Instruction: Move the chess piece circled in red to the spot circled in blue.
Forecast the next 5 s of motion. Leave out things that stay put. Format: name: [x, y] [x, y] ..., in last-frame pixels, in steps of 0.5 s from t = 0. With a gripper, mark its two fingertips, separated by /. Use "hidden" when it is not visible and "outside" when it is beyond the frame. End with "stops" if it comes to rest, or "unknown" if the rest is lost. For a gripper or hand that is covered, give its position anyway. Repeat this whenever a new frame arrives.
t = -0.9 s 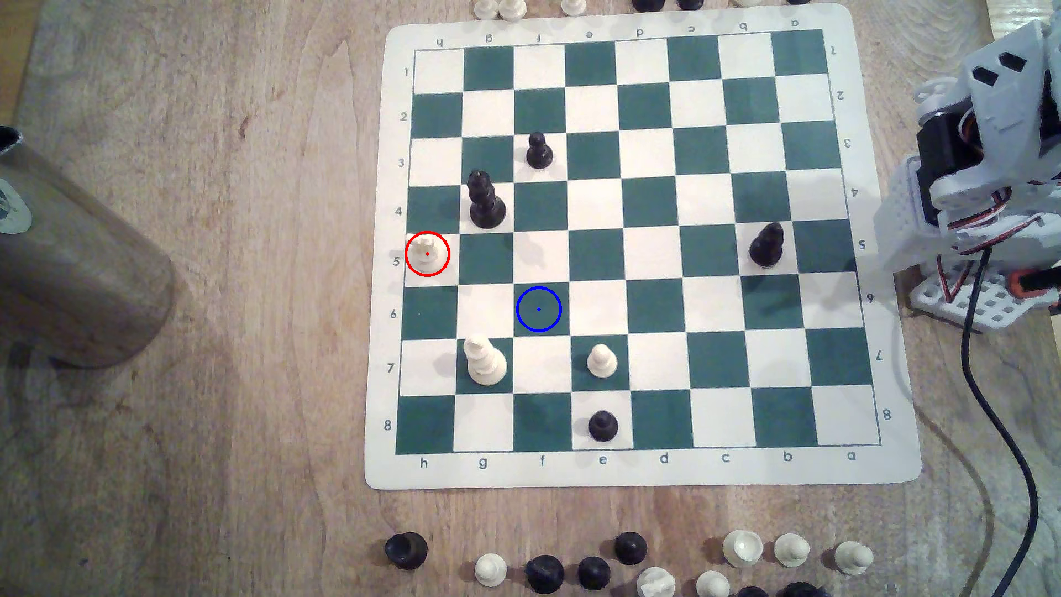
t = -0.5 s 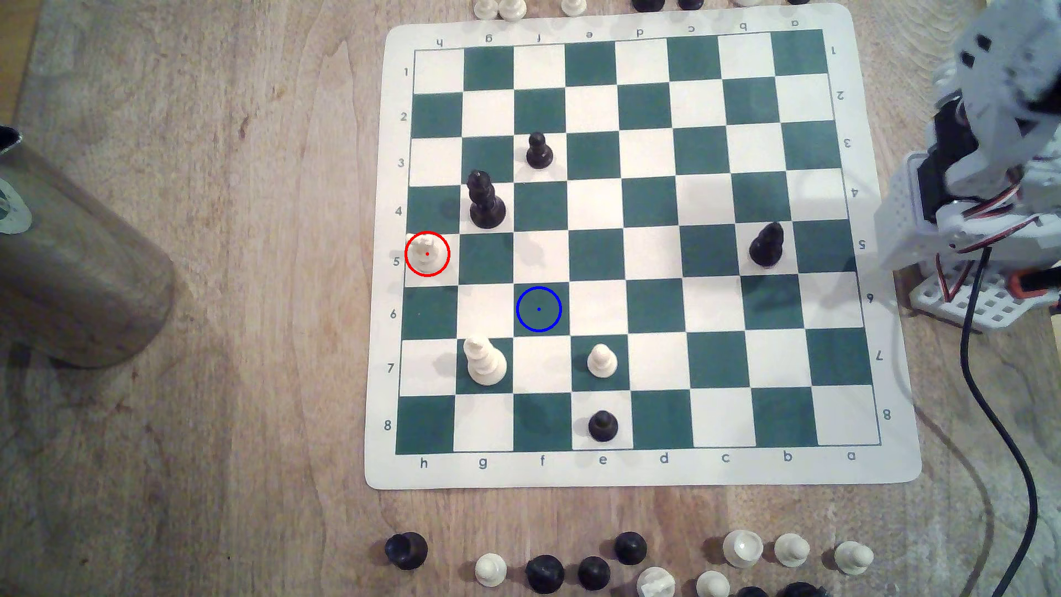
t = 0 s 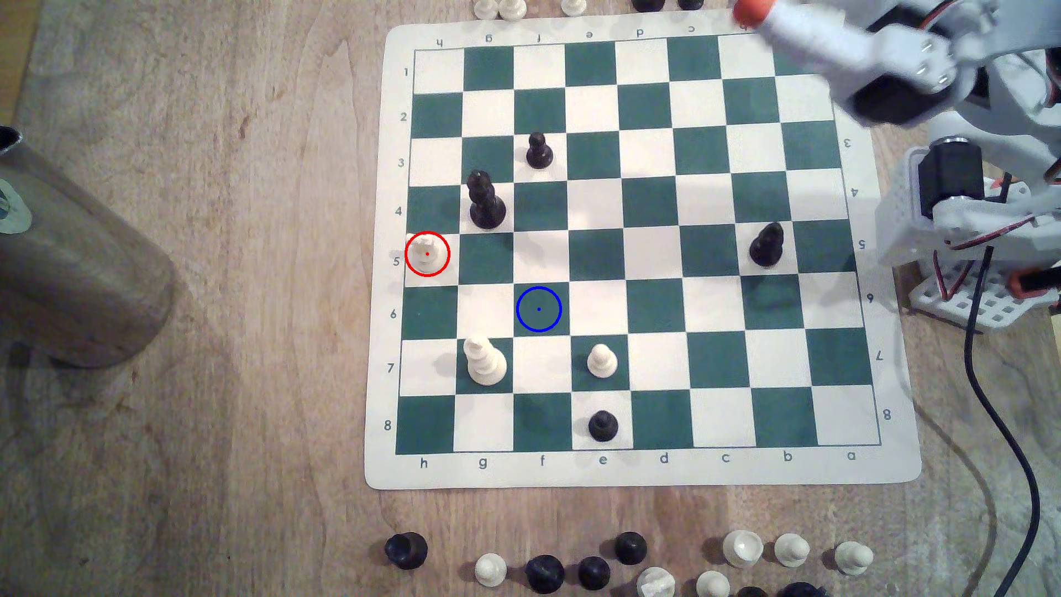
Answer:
small white chess piece: [428, 254] [428, 254] [428, 254] [428, 254] [428, 254] [428, 254] [428, 254] [428, 254] [428, 253] [440, 253] [469, 257]
gripper: outside [698, 120]/[698, 127] [603, 144]/[609, 181] [469, 184]/[472, 228] [443, 210]/[443, 250] [435, 236]/[434, 269] [427, 243]/[426, 274] [418, 235]/[415, 264] [414, 241]/[411, 263] [406, 247]/[405, 254] [401, 228]/[400, 232]

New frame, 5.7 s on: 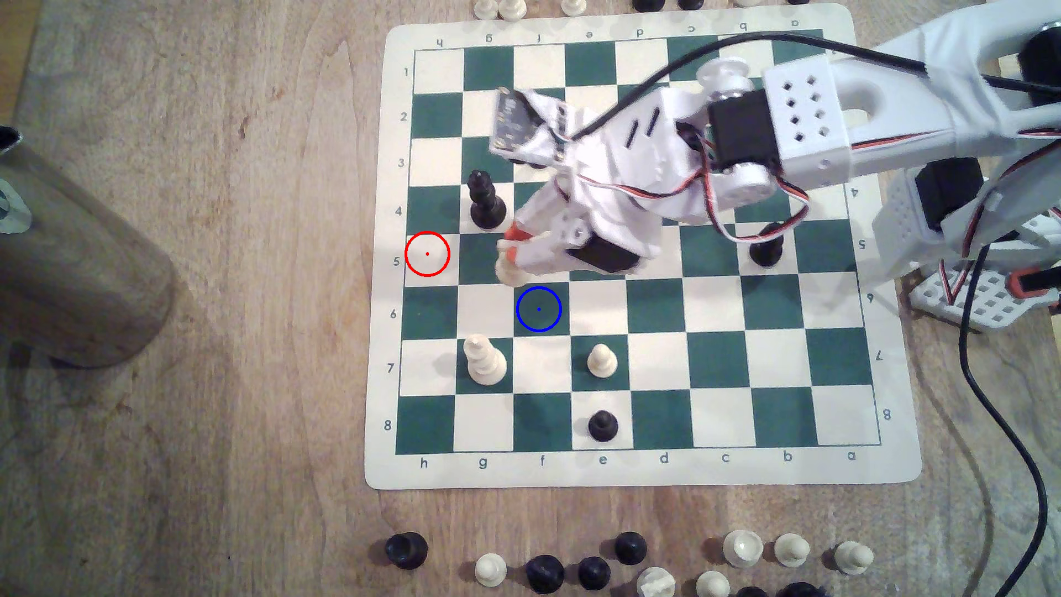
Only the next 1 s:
small white chess piece: [511, 262] [525, 283] [539, 303]
gripper: [501, 249]/[501, 254] [520, 285]/[521, 290] [525, 288]/[526, 293]

